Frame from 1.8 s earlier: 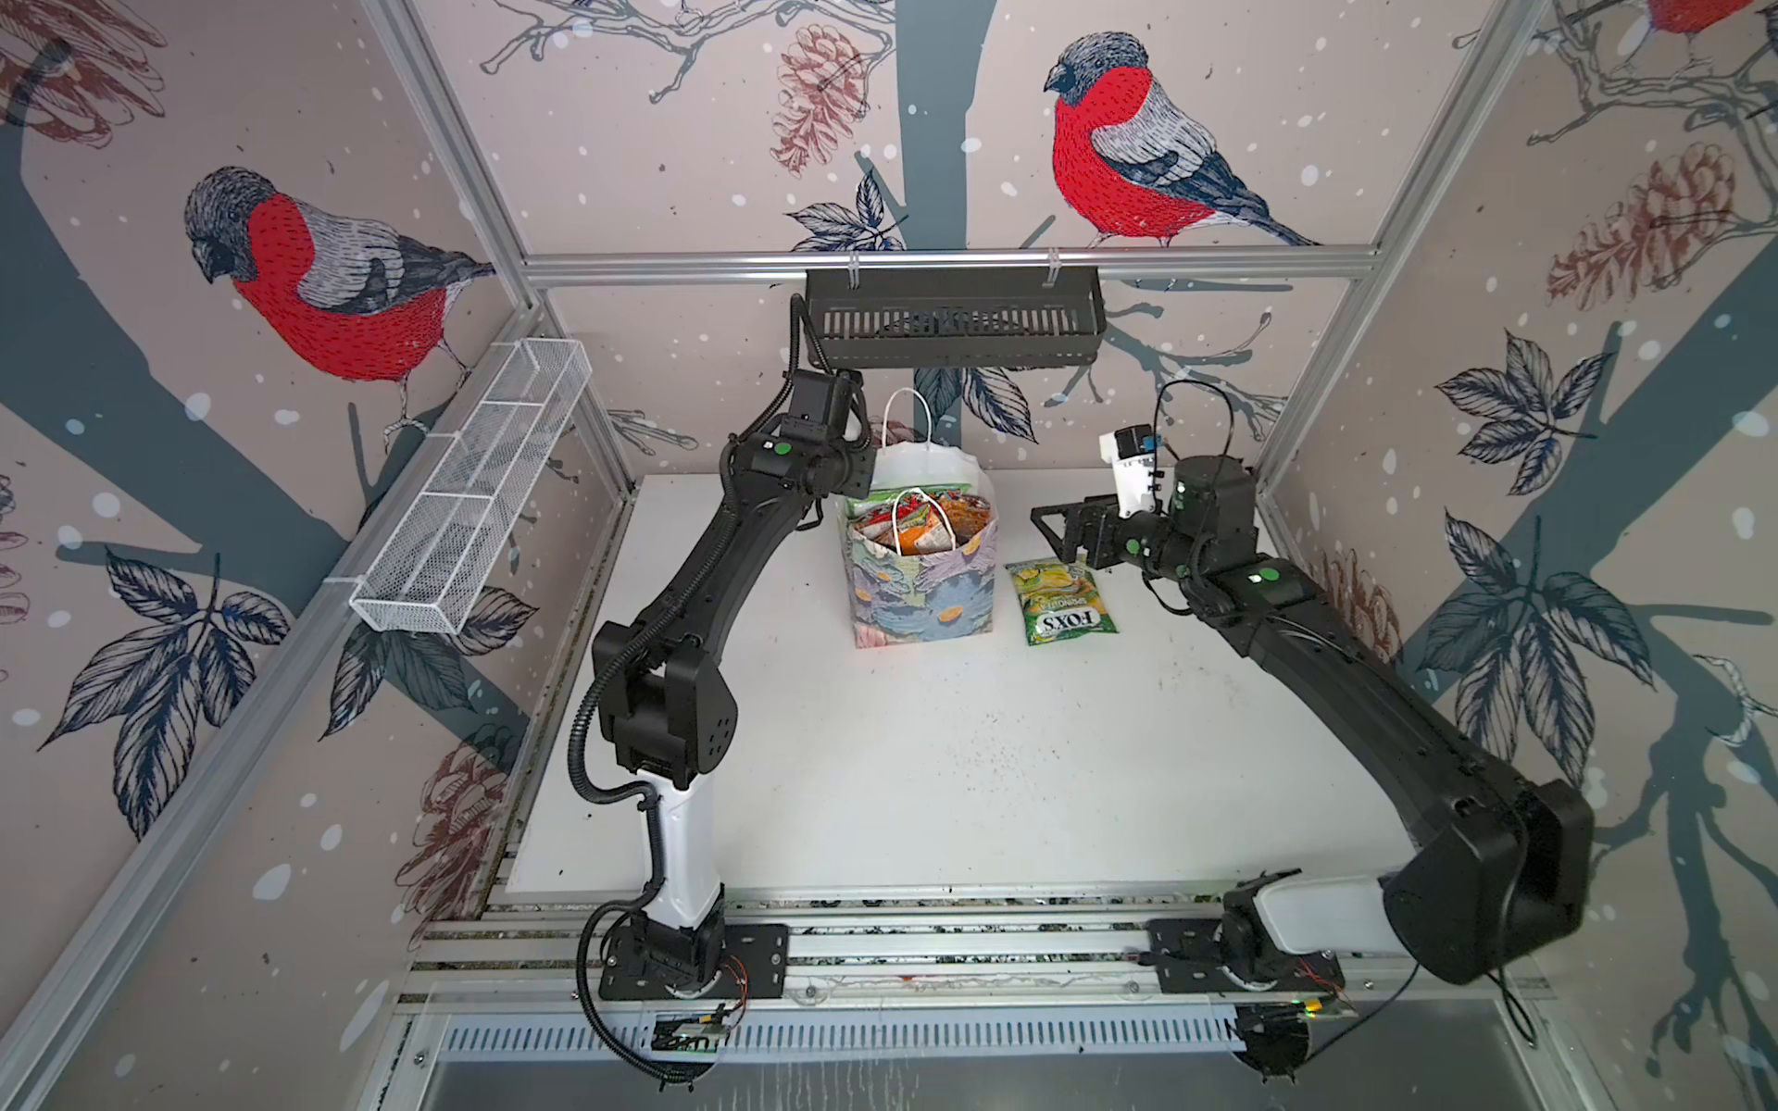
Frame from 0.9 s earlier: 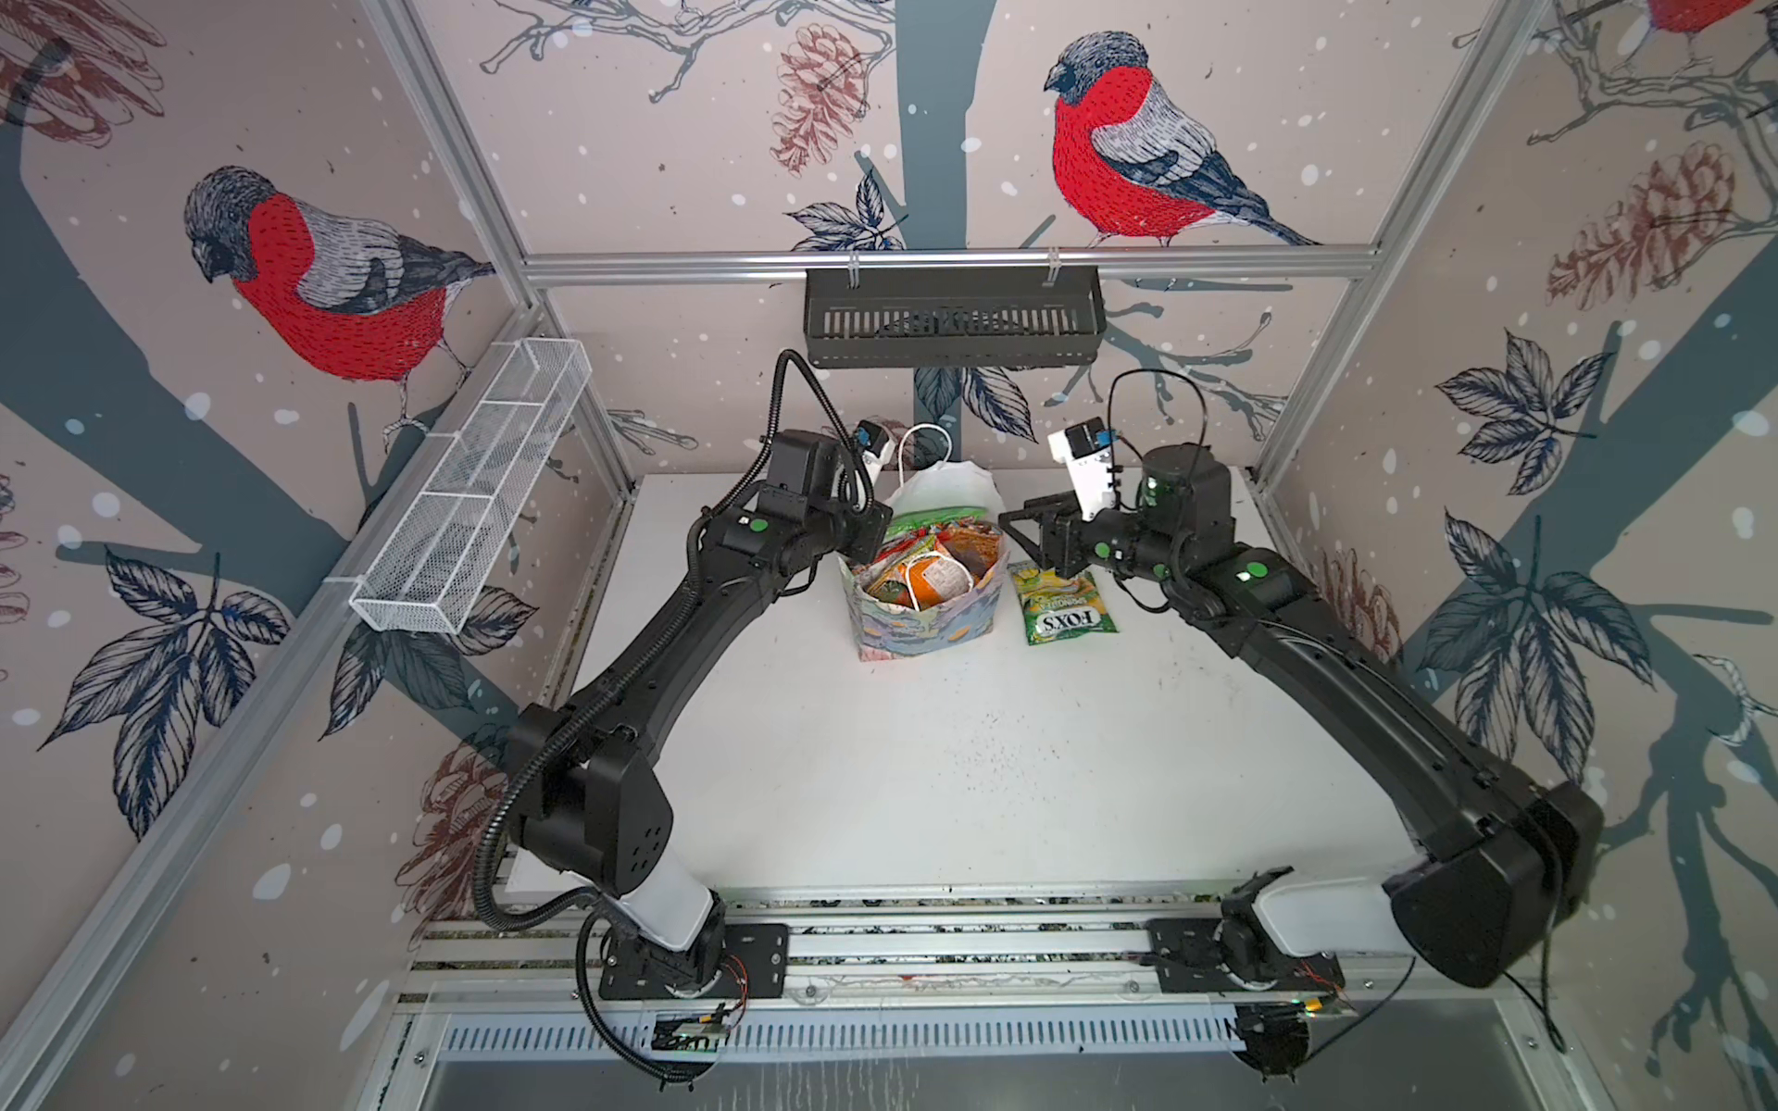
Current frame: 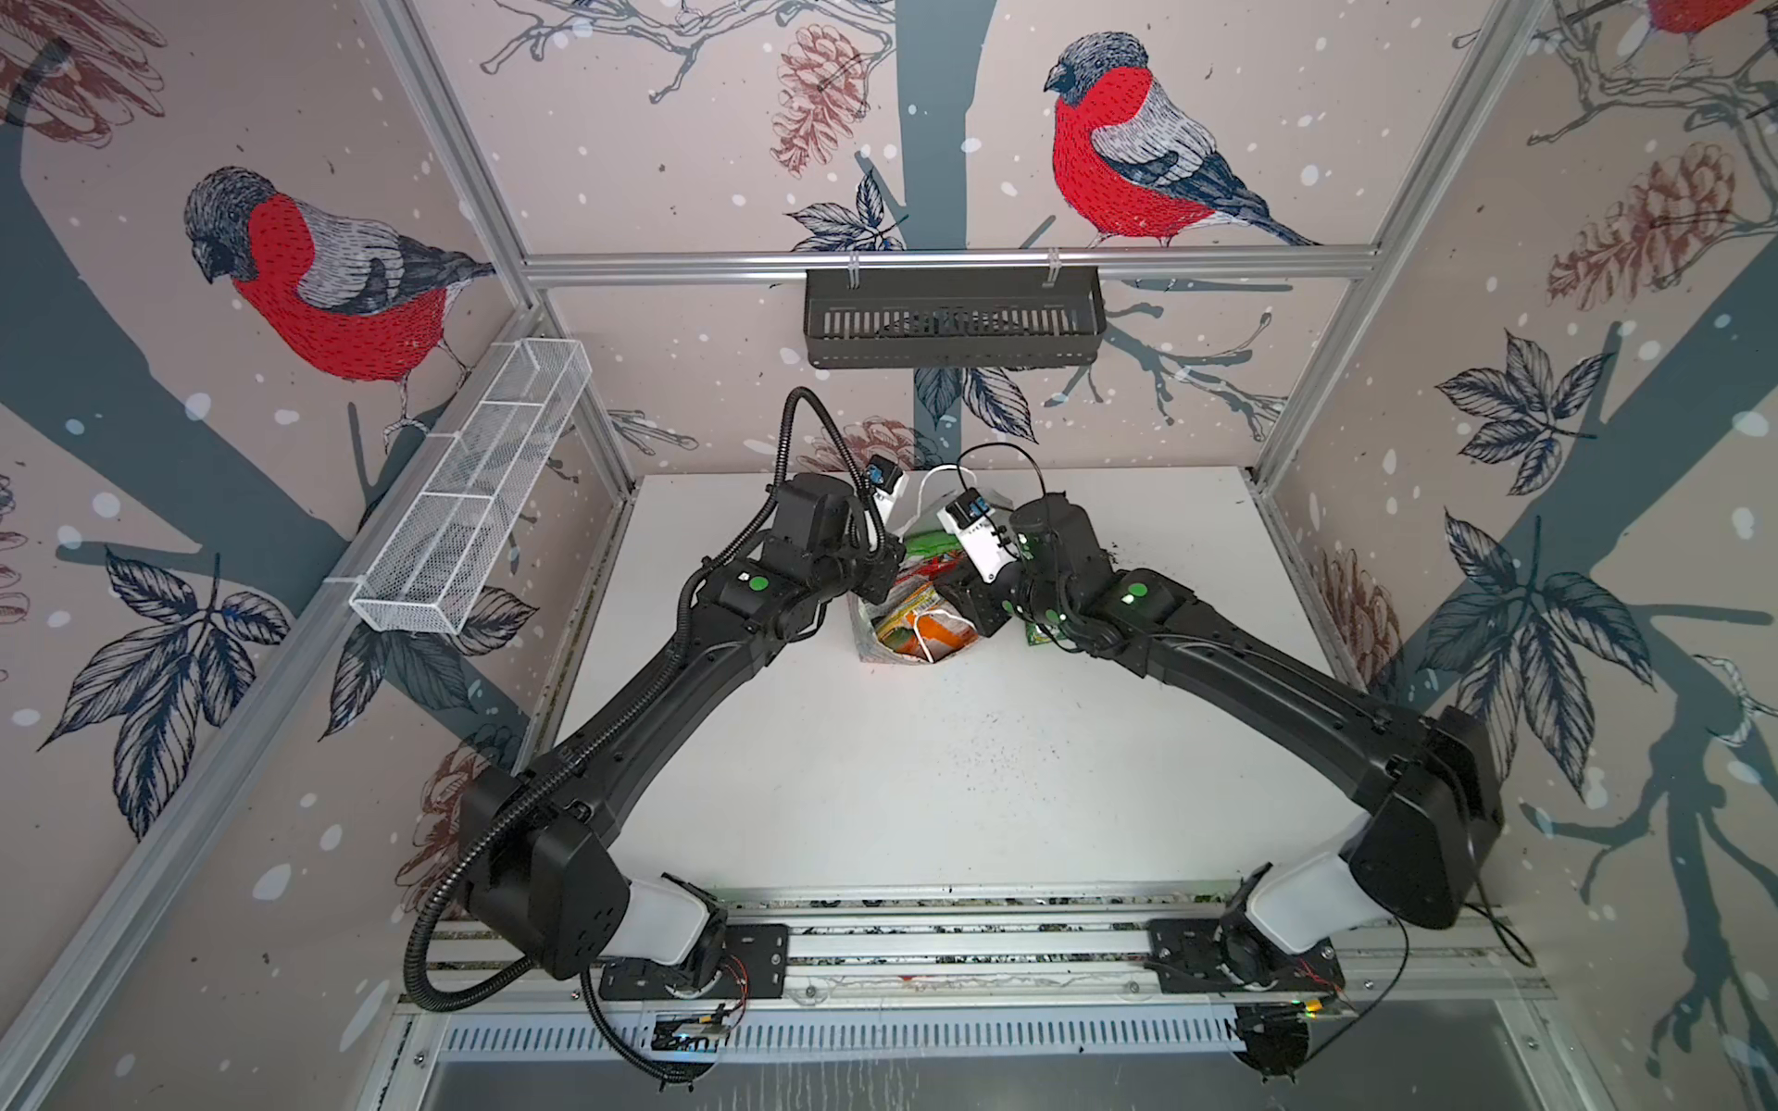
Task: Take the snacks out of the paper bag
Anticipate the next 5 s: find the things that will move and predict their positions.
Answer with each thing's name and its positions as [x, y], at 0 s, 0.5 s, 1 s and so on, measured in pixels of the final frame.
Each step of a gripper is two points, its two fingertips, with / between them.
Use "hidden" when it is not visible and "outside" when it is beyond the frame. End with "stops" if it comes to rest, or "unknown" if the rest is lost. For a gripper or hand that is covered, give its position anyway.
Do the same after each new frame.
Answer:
orange-yellow snack packet: [925, 619] [925, 622] [925, 622] [924, 614] [948, 570] [1033, 503] [1138, 497] [1155, 554] [1160, 579] [1159, 590] [1162, 596]
robot's right gripper: [937, 585]/[959, 566] [931, 592]/[951, 572] [926, 594]/[940, 580] [941, 596]/[942, 595] [966, 540]/[967, 540] [1067, 468]/[1069, 468] [1227, 443]/[1228, 443] [1207, 534]/[1208, 534] [1140, 575]/[1141, 575] [1148, 624]/[1149, 624] [1123, 561]/[1156, 561]

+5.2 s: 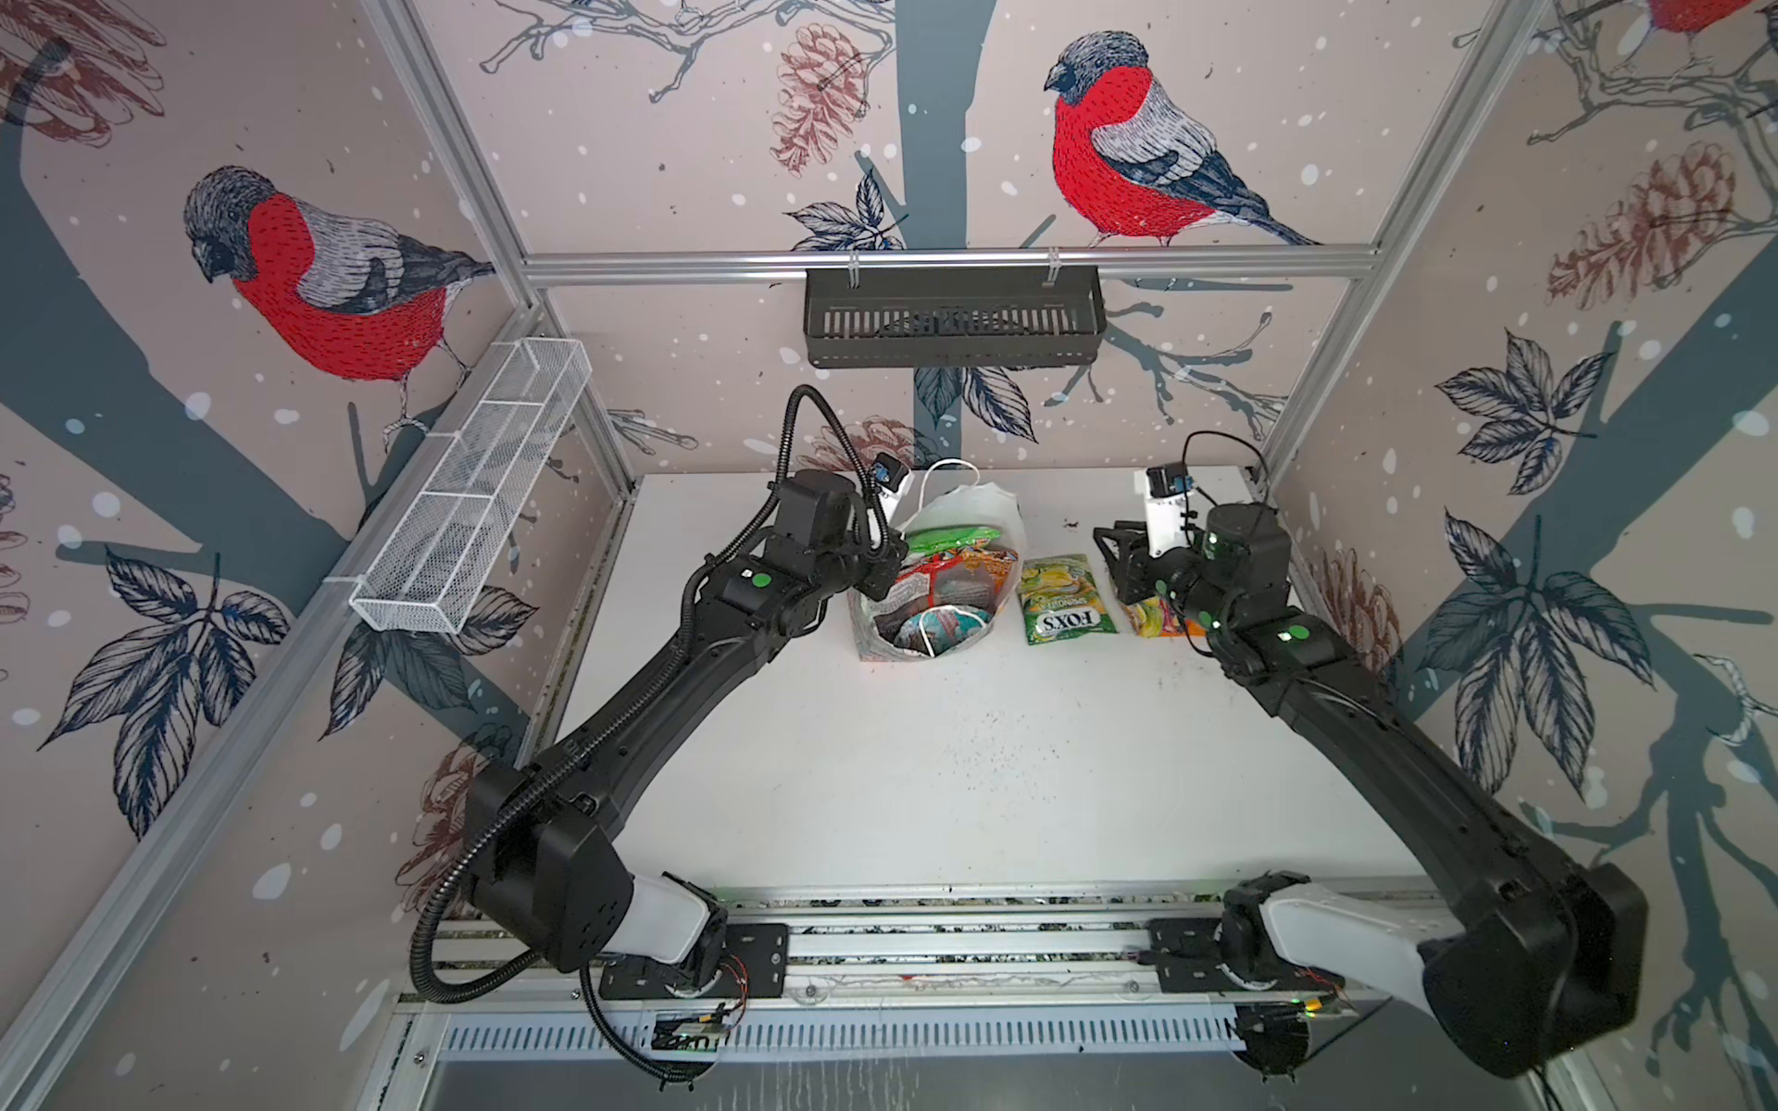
robot's right gripper: [1096, 533]/[1115, 527] [998, 523]/[1008, 513] [940, 547]/[952, 531] [915, 570]/[933, 544] [911, 571]/[929, 544] [911, 566]/[929, 541] [919, 557]/[919, 556] [934, 554]/[934, 553] [952, 540]/[953, 539] [981, 504]/[982, 503] [946, 534]/[963, 514]

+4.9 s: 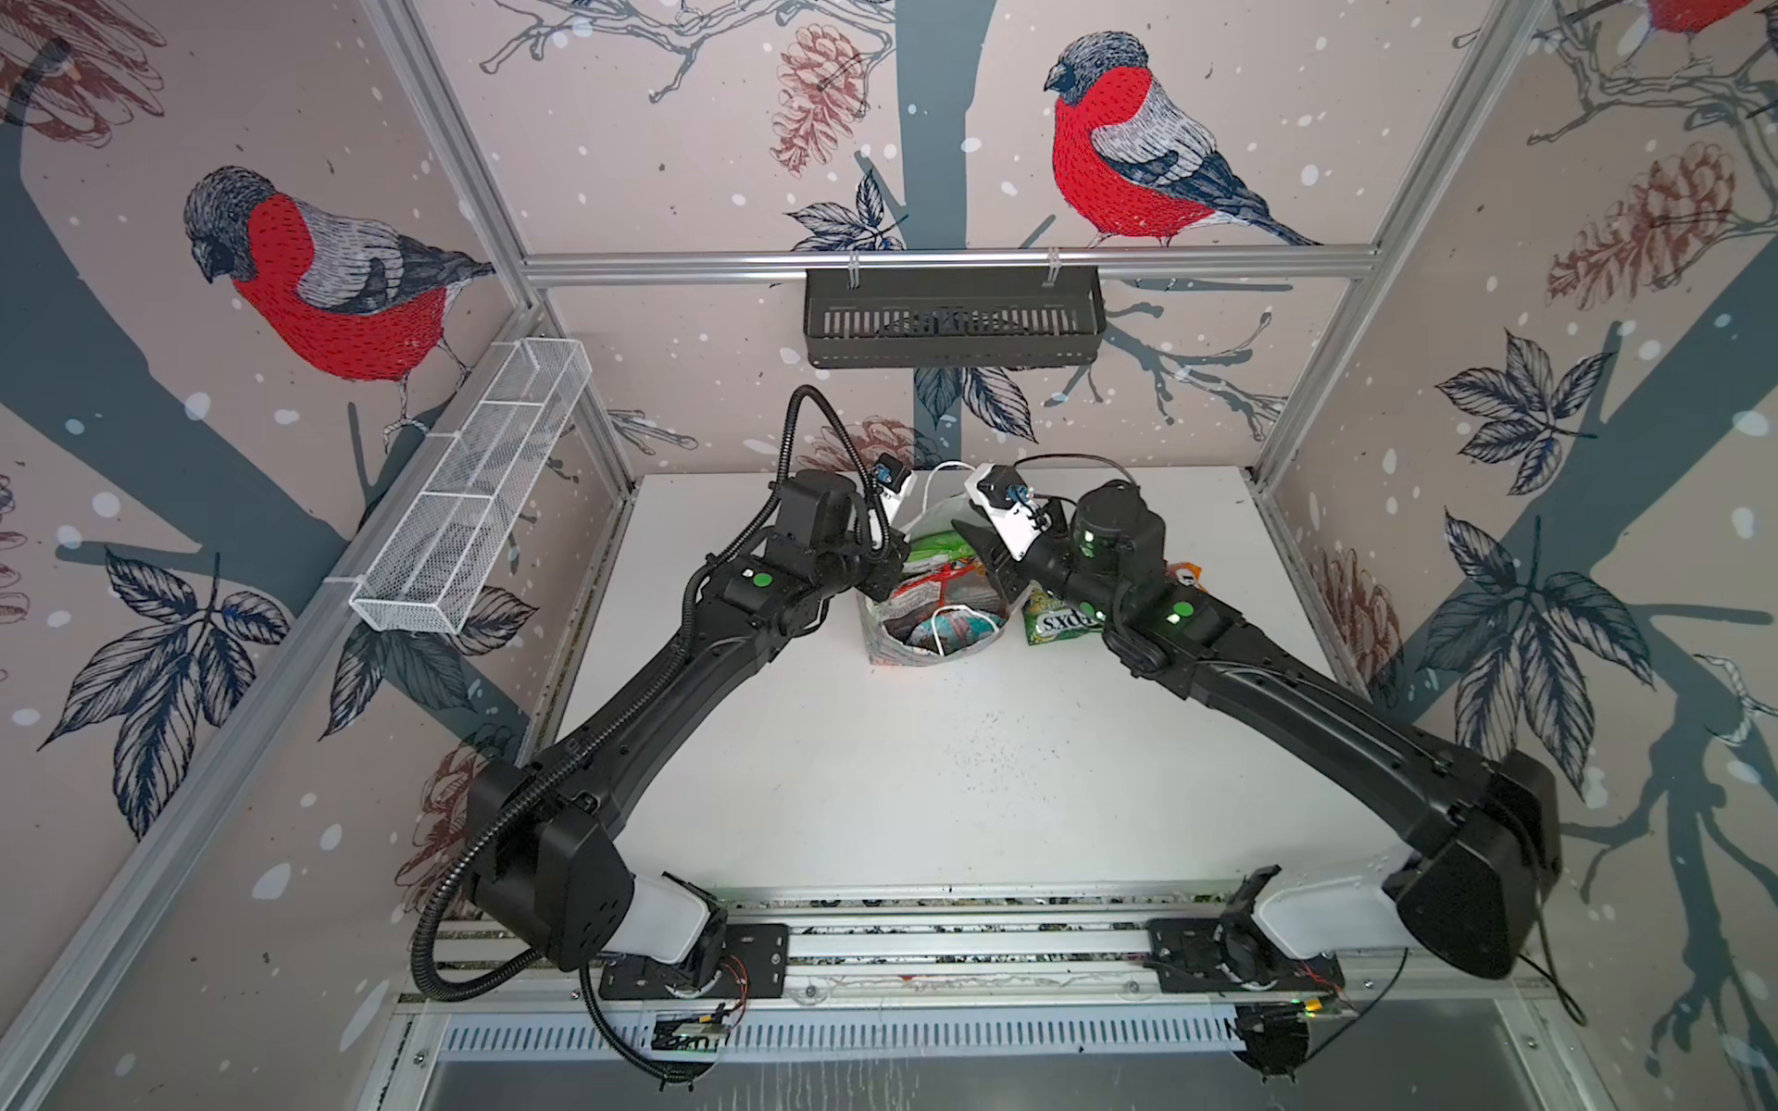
bright green snack bag: [953, 550] [950, 553] [950, 555] [950, 555] [950, 557] [947, 561] [947, 560] [947, 558] [963, 533] [1054, 485] [1158, 451]
robot's right gripper: [954, 523]/[970, 506] [923, 557]/[944, 527] [916, 563]/[935, 530] [913, 567]/[930, 535] [911, 564]/[923, 541] [920, 559]/[921, 558] [948, 556]/[948, 555] [958, 528]/[959, 527] [983, 486]/[984, 485] [1072, 426]/[1073, 425] [1219, 375]/[1221, 374]

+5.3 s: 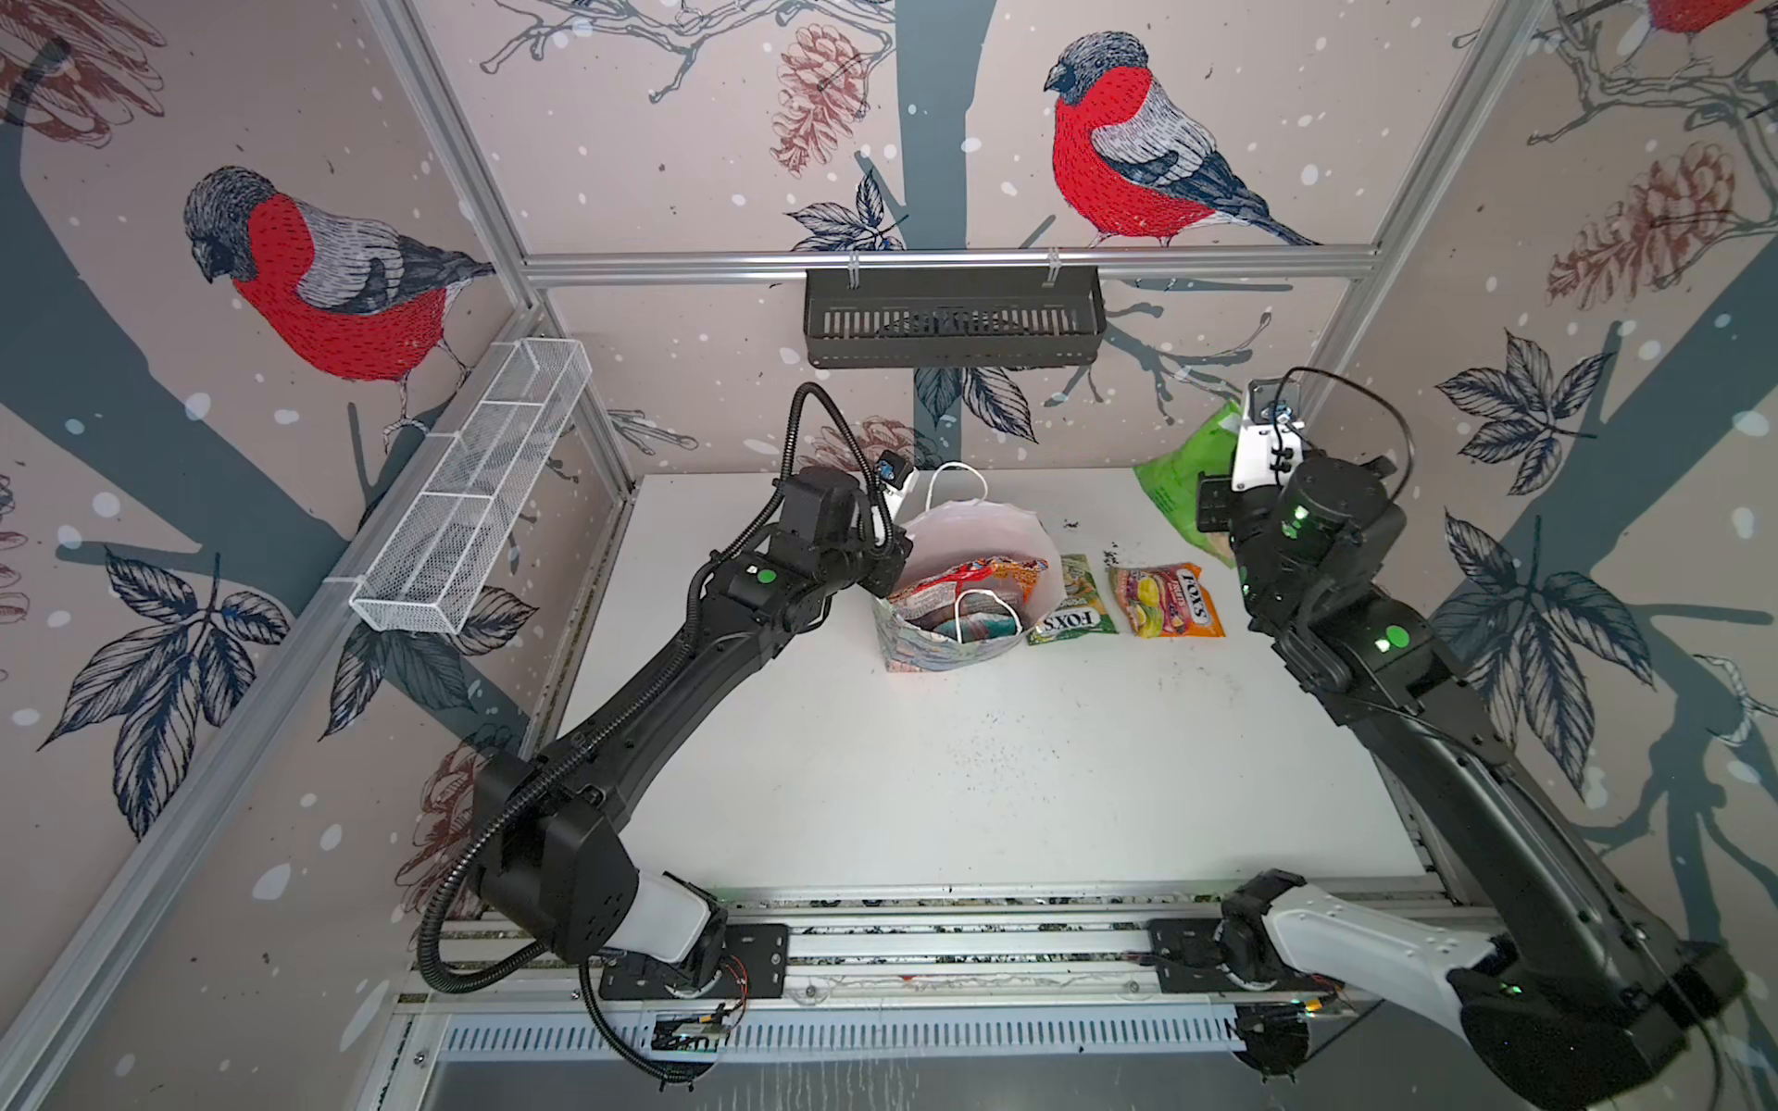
bright green snack bag: [1206, 481] [1182, 609] [1181, 674] [1160, 685] [1145, 683] [1167, 694] stops
robot's right gripper: [1244, 431]/[1246, 431] [1192, 561]/[1193, 561] [1195, 599]/[1196, 599] [1140, 615]/[1141, 615] [1113, 629]/[1115, 629] [1144, 626]/[1145, 626] [1084, 659]/[1113, 655] [1069, 648]/[1109, 644] [1128, 604]/[1156, 605] [1038, 577]/[1063, 554] [971, 574]/[995, 541]

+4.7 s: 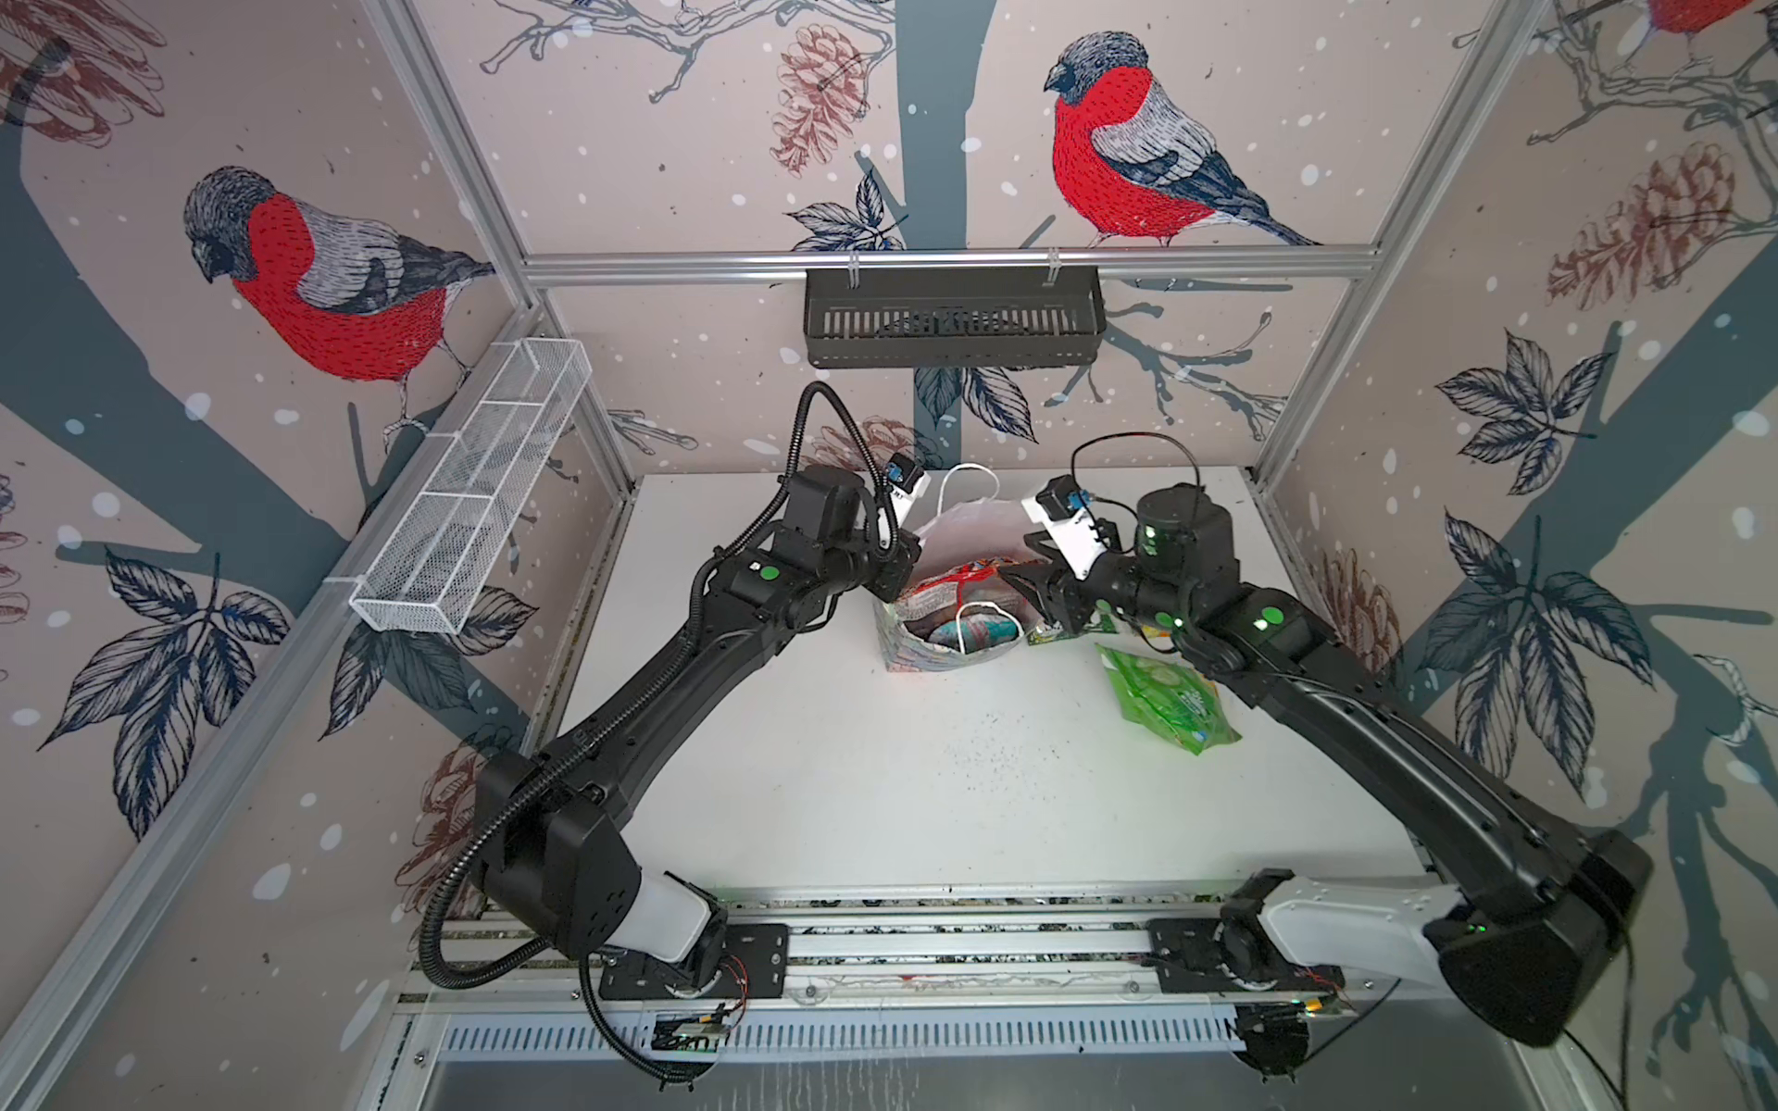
large red snack bag: [970, 589] [967, 592] [964, 594] [962, 594] [961, 594] [960, 593] [957, 593] [952, 591] [946, 574] [949, 552] [983, 507]
robot's left gripper: [916, 539]/[917, 540] [916, 539]/[917, 540] [913, 539]/[914, 539] [911, 539]/[913, 541] [909, 539]/[910, 540] [909, 539]/[910, 540] [909, 538]/[911, 539] [909, 535]/[911, 536] [897, 529]/[899, 530] [887, 525]/[889, 526] [880, 523]/[882, 524]
robot's right gripper: [1000, 570]/[1025, 542] [963, 577]/[986, 543] [951, 586]/[975, 545] [949, 584]/[971, 544] [955, 592]/[972, 560] [963, 578]/[963, 576] [970, 576]/[971, 575] [977, 562]/[977, 560] [977, 523]/[978, 522] [981, 482]/[983, 481] [996, 431]/[997, 430]

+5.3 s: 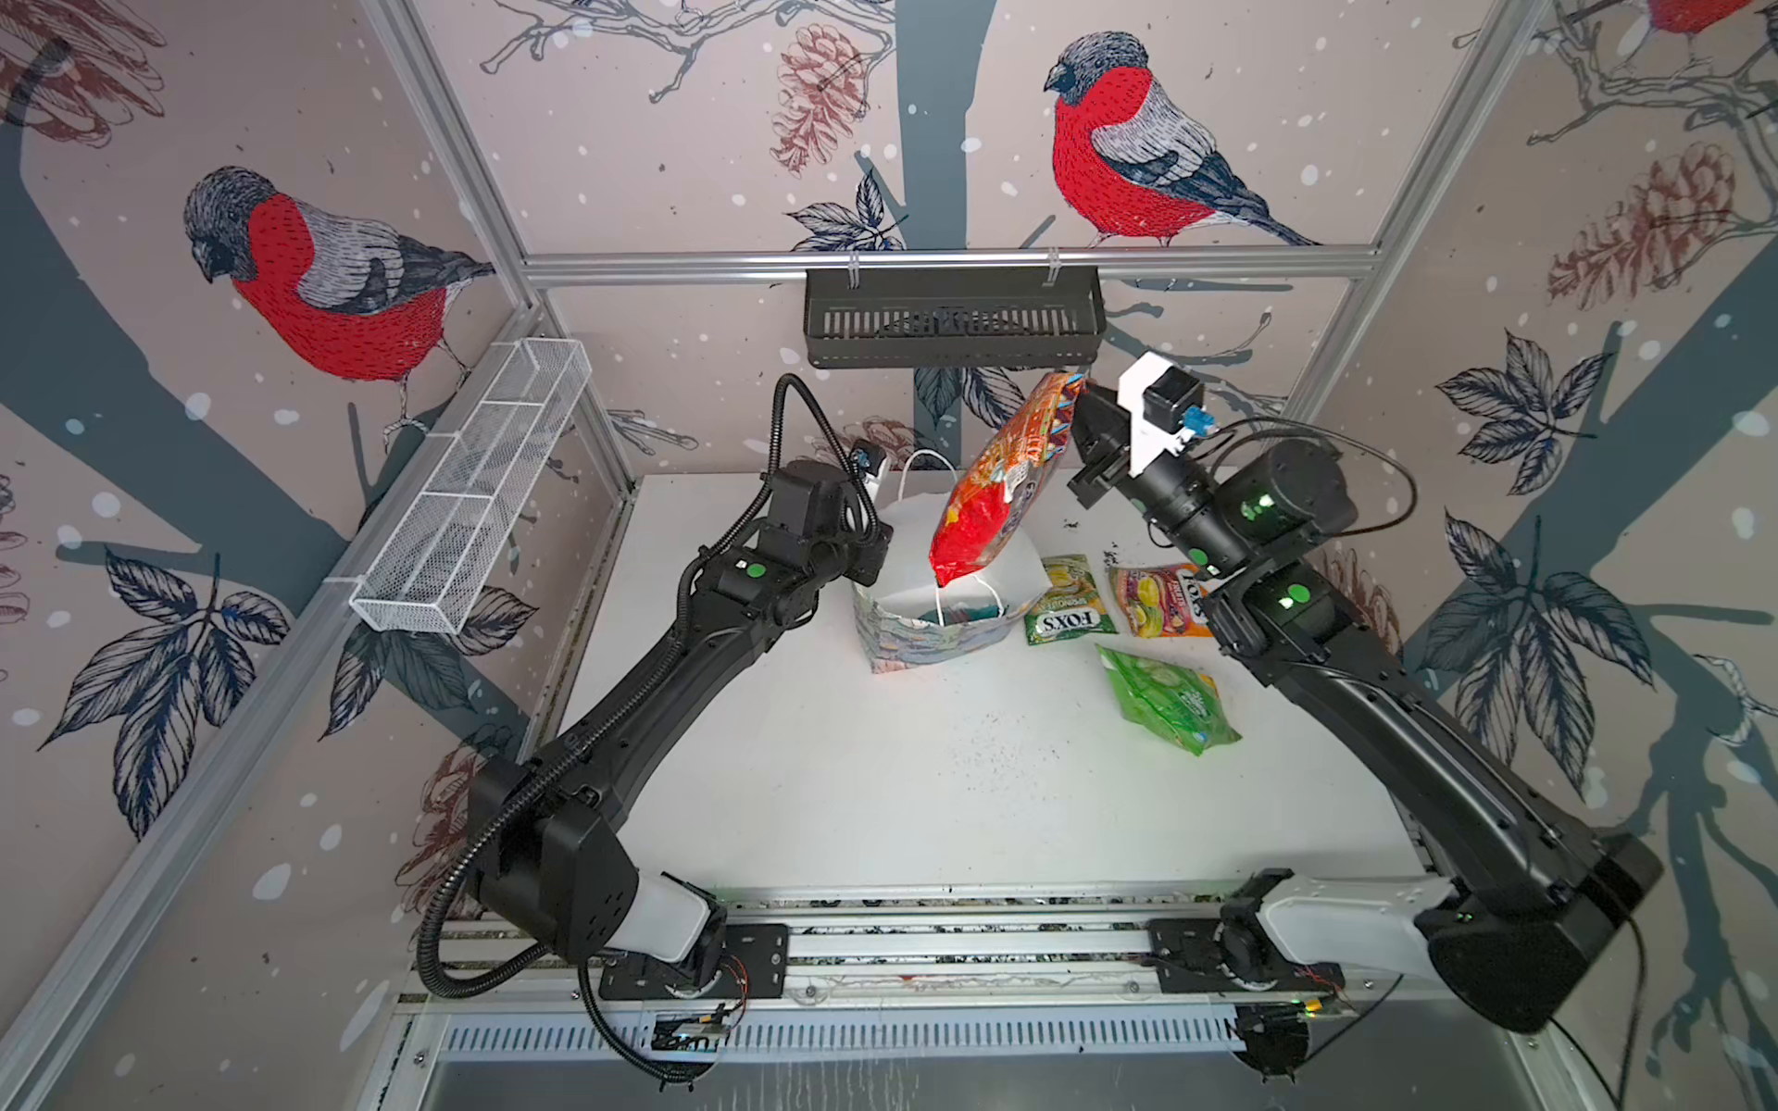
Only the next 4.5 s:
patterned paper bag: [944, 580] [898, 571] [878, 572] [873, 572] [872, 572] [876, 580] [867, 597] [858, 607] [853, 613] [845, 625]
large red snack bag: [1003, 481] [1072, 441] [1033, 447] [984, 470] [977, 505] [980, 541] [979, 563] [979, 571] stops
robot's left gripper: [873, 521]/[875, 522] [832, 509]/[834, 510] [812, 513]/[814, 514] [808, 517]/[809, 517] [807, 519]/[809, 519] [807, 517]/[809, 517] [808, 517]/[809, 518] [809, 518]/[811, 519] [802, 517]/[803, 518] [788, 536]/[790, 536]
robot's right gripper: [1054, 374]/[1055, 372] [1128, 316]/[1130, 315] [1058, 373]/[1059, 372] [999, 434]/[1000, 433] [967, 468]/[968, 468] [972, 521]/[973, 521] [974, 586]/[982, 581] [966, 583]/[991, 568] [1001, 535]/[1031, 532] [1005, 560]/[1031, 561]

